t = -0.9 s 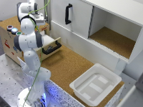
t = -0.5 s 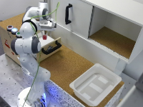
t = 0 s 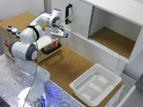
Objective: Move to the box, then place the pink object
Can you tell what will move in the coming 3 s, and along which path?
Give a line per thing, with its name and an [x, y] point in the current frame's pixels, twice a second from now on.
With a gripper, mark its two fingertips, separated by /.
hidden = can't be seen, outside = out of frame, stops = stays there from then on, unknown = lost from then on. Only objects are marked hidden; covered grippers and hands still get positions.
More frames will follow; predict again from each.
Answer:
pink block: [55, 44] [66, 52] [79, 62] [88, 70] [94, 74] [94, 77] [92, 78]
gripper: [57, 41]/[54, 41] [68, 50]/[65, 49] [81, 61]/[78, 59] [92, 68]/[89, 67] [99, 73]/[96, 71] [98, 76]/[95, 75] [96, 77]/[93, 75]

